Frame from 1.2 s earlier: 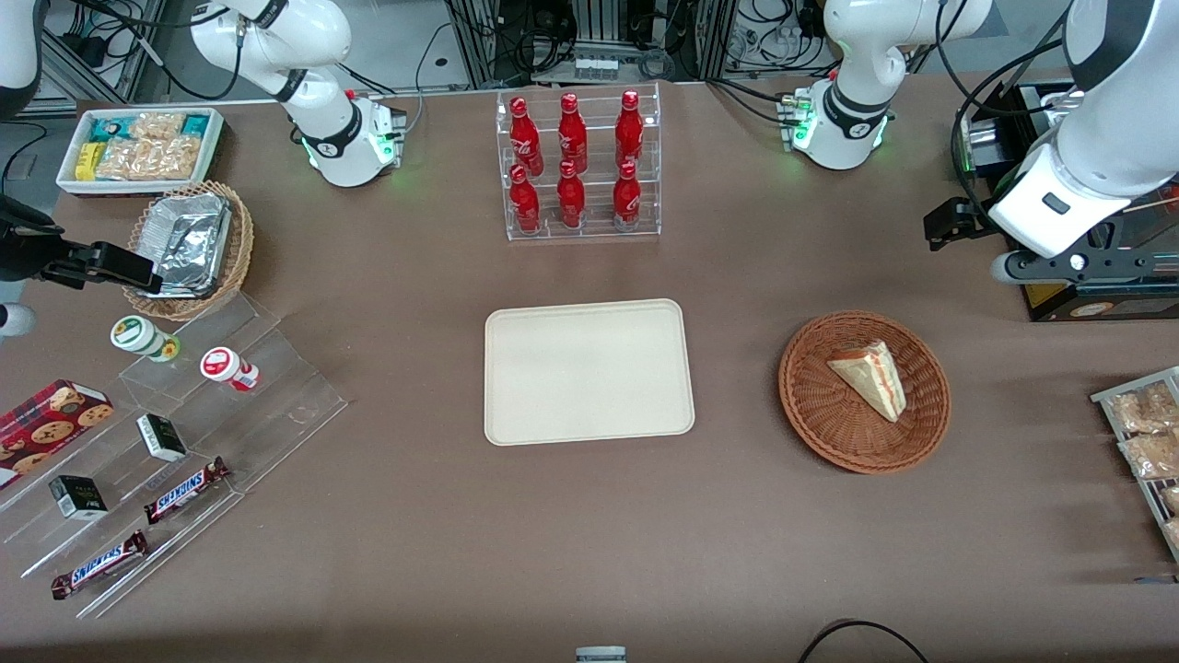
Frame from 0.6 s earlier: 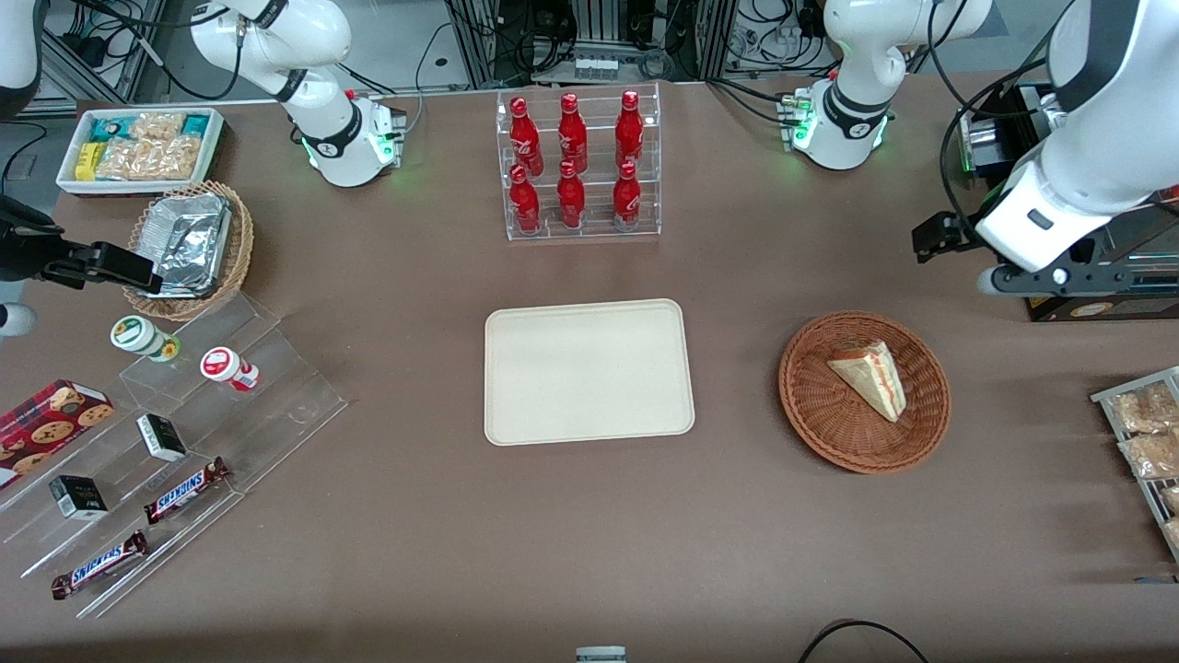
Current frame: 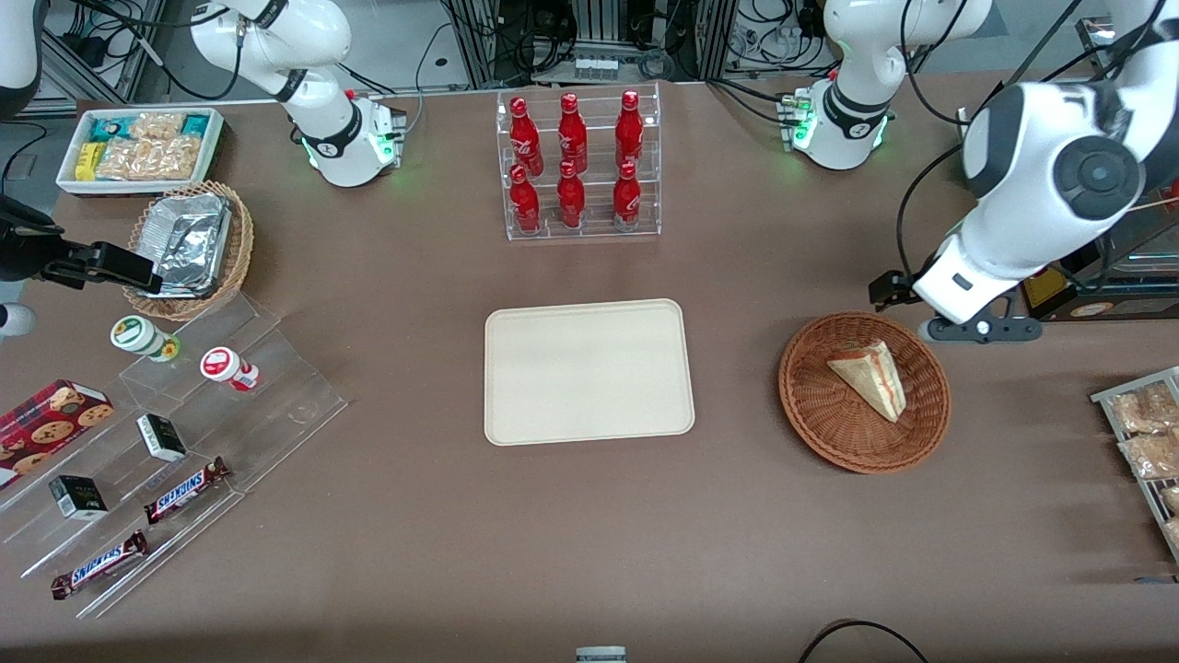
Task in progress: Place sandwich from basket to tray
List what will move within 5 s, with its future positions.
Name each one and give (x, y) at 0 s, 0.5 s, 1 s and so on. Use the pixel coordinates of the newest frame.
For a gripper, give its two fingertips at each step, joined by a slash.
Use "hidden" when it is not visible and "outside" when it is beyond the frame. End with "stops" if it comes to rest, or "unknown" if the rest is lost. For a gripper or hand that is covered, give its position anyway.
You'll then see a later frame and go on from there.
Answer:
triangular sandwich: (871, 378) (871, 378) (871, 378) (871, 378) (871, 378) (871, 378) (871, 378) (845, 370) (768, 370) (684, 372) (600, 374)
gripper: (881, 306)/(943, 306) (864, 322)/(921, 322) (866, 347)/(916, 332) (871, 370)/(905, 338) (862, 375)/(892, 341) (855, 378)/(883, 346) (861, 369)/(870, 357) (847, 351)/(854, 346) (741, 346)/(749, 343) (638, 339)/(646, 338) (584, 346)/(592, 344)

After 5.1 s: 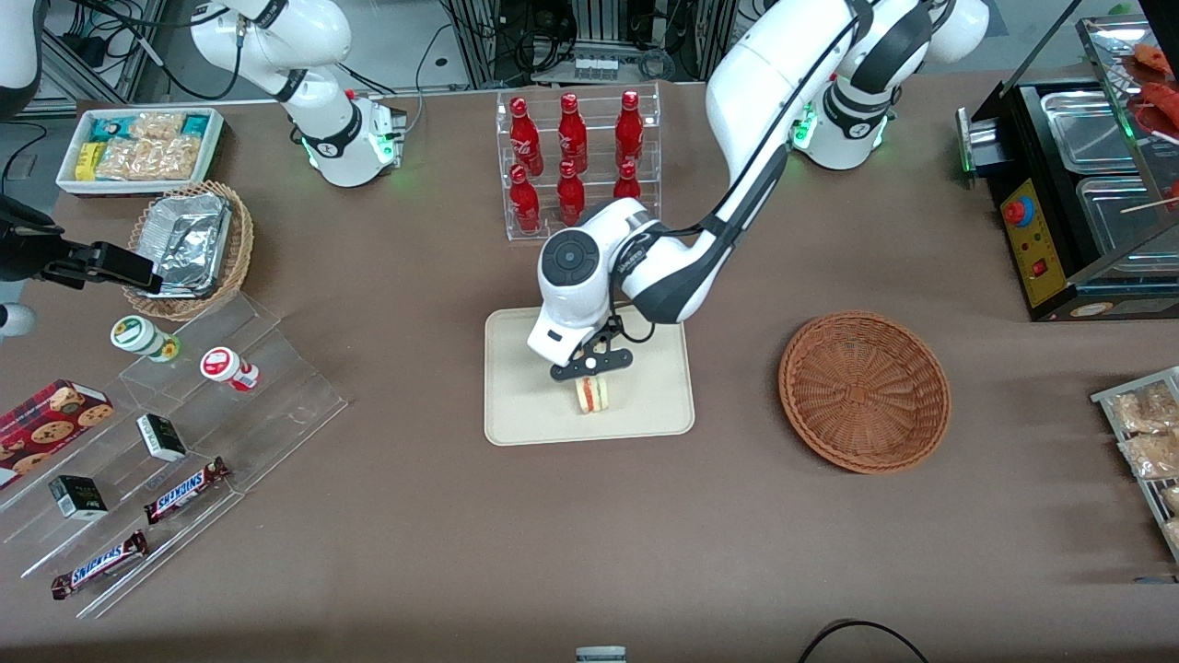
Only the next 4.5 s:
gripper: (582, 349)/(590, 347) (582, 355)/(590, 353) (581, 353)/(589, 351) (559, 362)/(599, 350) (563, 353)/(614, 343) (591, 352)/(646, 340) (677, 365)/(737, 358) (780, 358)/(845, 360) (864, 330)/(931, 333) (896, 299)/(968, 300)

